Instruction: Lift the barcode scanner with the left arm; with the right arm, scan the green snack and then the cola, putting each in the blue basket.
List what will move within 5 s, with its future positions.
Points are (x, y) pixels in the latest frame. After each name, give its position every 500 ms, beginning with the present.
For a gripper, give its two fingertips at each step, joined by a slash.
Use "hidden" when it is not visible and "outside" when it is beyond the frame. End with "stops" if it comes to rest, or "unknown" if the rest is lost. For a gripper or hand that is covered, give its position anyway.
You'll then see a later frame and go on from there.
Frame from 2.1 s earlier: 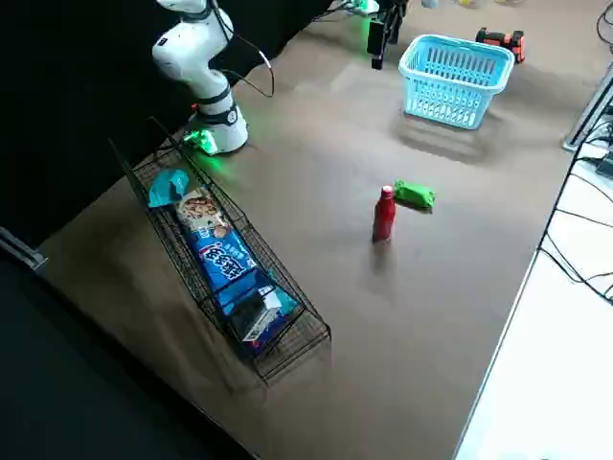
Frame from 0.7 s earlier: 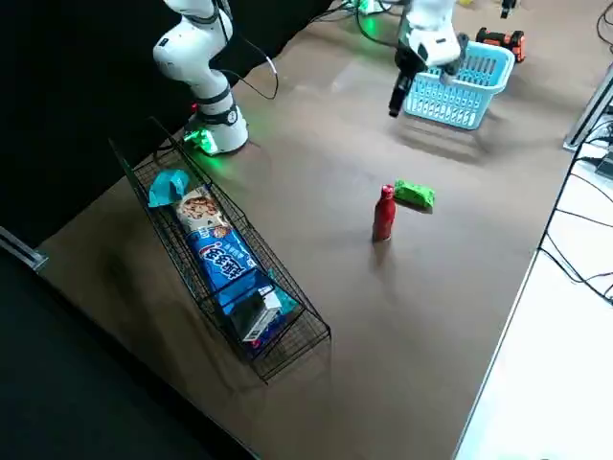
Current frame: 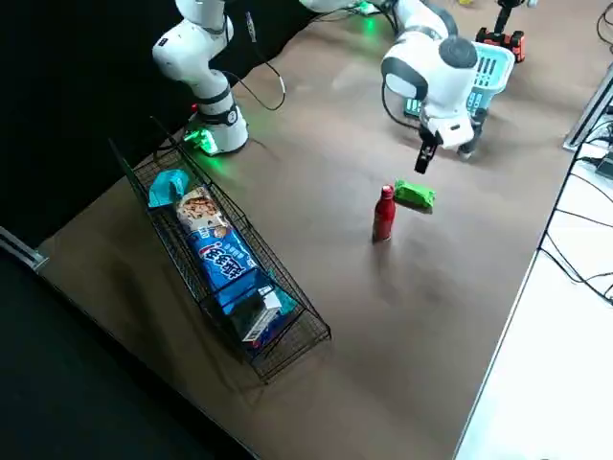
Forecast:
green snack packet: (414, 195) (414, 195) (414, 195) (413, 195) (413, 195) (437, 137) (461, 80) (469, 48) (474, 20) stops
black and orange barcode scanner: (503, 43) (503, 43) (503, 43) (503, 42) (503, 41) (510, 25) (516, 8) hidden hidden hidden hidden
left gripper: (420, 172)/(428, 149) (418, 186)/(426, 164) (416, 200)/(423, 179) (414, 205)/(421, 187) (413, 202)/(418, 190) (437, 145)/(442, 132) (460, 87)/(466, 75) (468, 55)/(473, 43) (473, 26)/(478, 15) stops
right gripper: (495, 38)/(502, 25) (494, 41)/(500, 28) (493, 43)/(499, 31) (493, 43)/(497, 33) (493, 41)/(496, 34) (500, 25)/(503, 18) (508, 9)/(511, 2) outside outside outside outside

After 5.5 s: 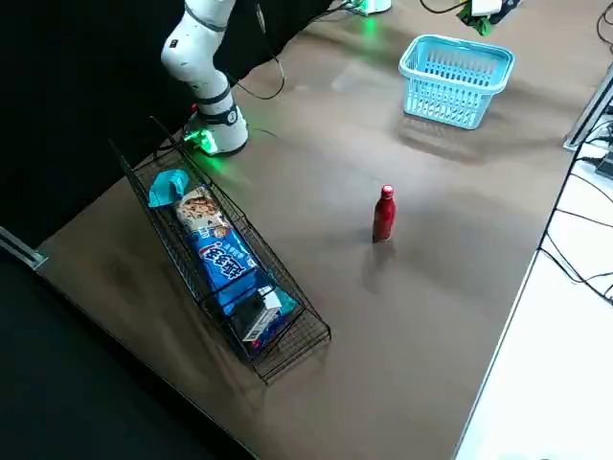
green snack packet: (475, 20) (476, 31) (473, 46) (464, 68) (466, 84) (466, 94) (461, 99) stops
left gripper: (473, 26)/(479, 14) (474, 35)/(479, 25) (471, 50)/(476, 39) (462, 71)/(467, 61) (462, 89)/(469, 77) (463, 88)/(471, 75) (461, 75)/(473, 61) (446, 96)/(460, 80) (422, 141)/(435, 123) (400, 188)/(410, 168) (388, 209)/(396, 191)

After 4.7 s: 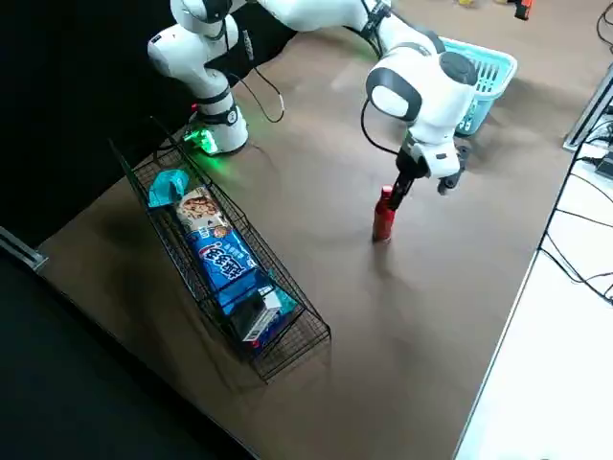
red cola bottle: (384, 215) (384, 215) (384, 215) (393, 196) (404, 175) (420, 134) (442, 68) (457, 22) (459, 12) stops
black and orange barcode scanner: (512, 2) (513, 2) (513, 3) (514, 3) (516, 2) (512, 2) (502, 1) (494, 0) (487, 0) (480, 0) (476, 1)
left gripper: (390, 210)/(398, 190) (387, 208)/(394, 193) (384, 206)/(389, 196) (393, 186)/(398, 177) (405, 164)/(410, 155) (421, 121)/(426, 113) (442, 56)/(447, 48) (456, 12)/(461, 5) outside outside outside

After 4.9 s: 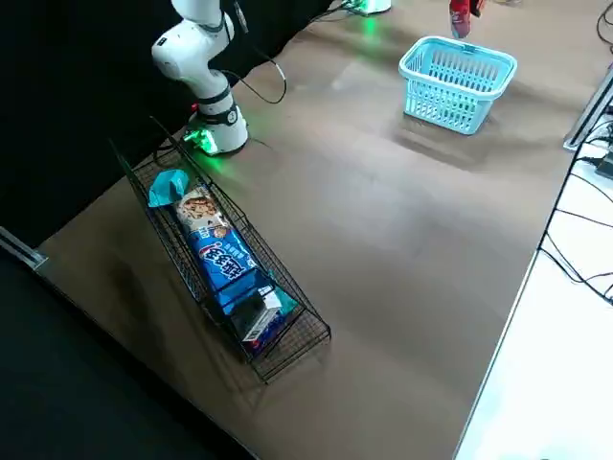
red cola bottle: (460, 11) (450, 28) (441, 44) (435, 56) (433, 66) (430, 75) stops
black and orange barcode scanner: (474, 1) (489, 1) (504, 1) (510, 8) (509, 20) (509, 32) (507, 38) (505, 40) stops
left gripper: outside outside (438, 35)/(442, 28) (436, 43)/(440, 35) (434, 55)/(438, 47) (432, 67)/(436, 59) (435, 68)/(439, 58) (441, 63)/(446, 49) (447, 58)/(453, 40) (450, 86)/(458, 64) (438, 93)/(447, 70)

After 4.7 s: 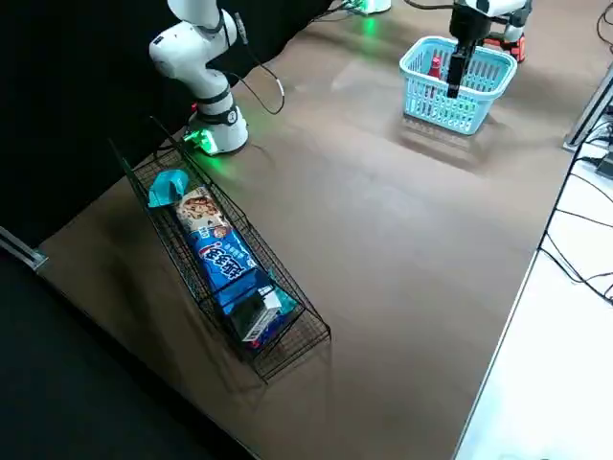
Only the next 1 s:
left gripper: (451, 97)/(460, 74) (431, 91)/(441, 67) (410, 85)/(422, 61)

